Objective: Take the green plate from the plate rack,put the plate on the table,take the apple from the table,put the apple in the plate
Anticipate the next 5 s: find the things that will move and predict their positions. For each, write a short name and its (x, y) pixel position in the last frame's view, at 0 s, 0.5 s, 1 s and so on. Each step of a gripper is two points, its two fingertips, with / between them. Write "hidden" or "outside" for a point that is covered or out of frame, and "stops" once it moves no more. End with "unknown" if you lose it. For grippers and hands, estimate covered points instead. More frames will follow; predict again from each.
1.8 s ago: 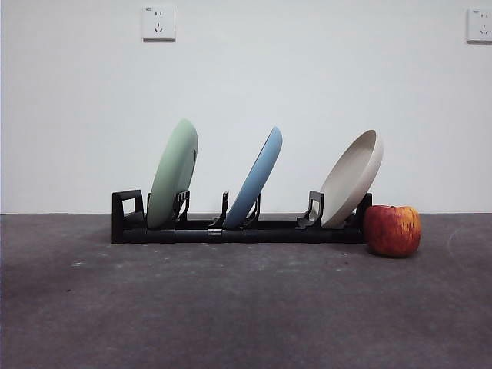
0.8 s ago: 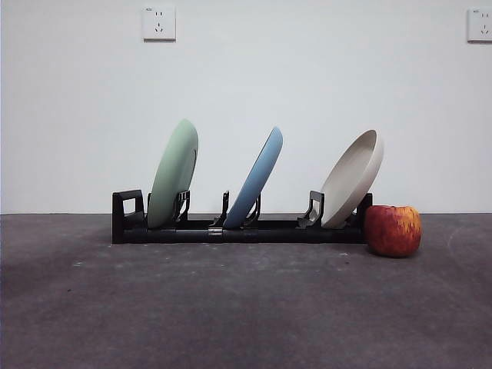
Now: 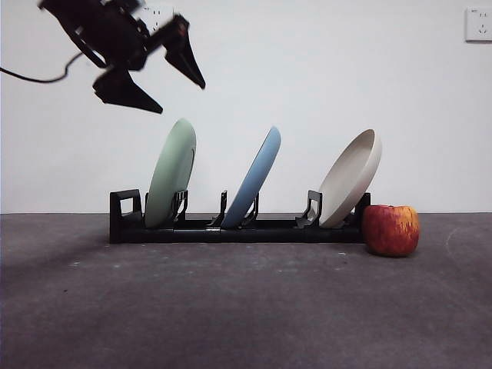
green plate: (173, 174) (173, 174) (176, 161) (177, 105) (173, 74) (206, 199) (206, 271) (209, 279) stops
left gripper: (161, 111)/(204, 88) (170, 141)/(210, 126) (188, 122)/(196, 125) (187, 78)/(196, 81) outside (233, 203)/(241, 210) (220, 274)/(231, 298) (238, 193)/(265, 212) (273, 55)/(311, 54) outside outside
right gripper: outside outside outside outside outside outside outside outside outside (367, 191)/(426, 199) (363, 227)/(418, 229)

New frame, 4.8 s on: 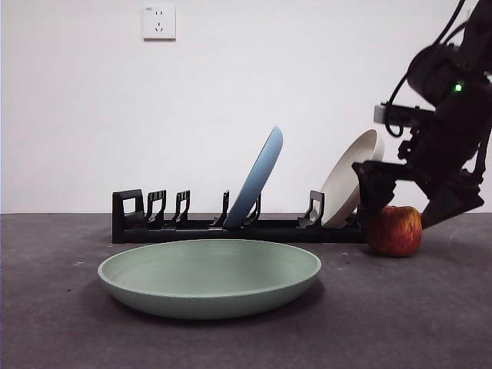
red apple: (392, 231) (391, 229) (352, 151) (218, 233) (204, 251) stops
right gripper: (361, 225)/(419, 228) (366, 228)/(414, 227) (326, 149)/(376, 150) (185, 233)/(246, 228) (169, 255)/(233, 242) (181, 184)/(258, 188) outside outside outside outside outside

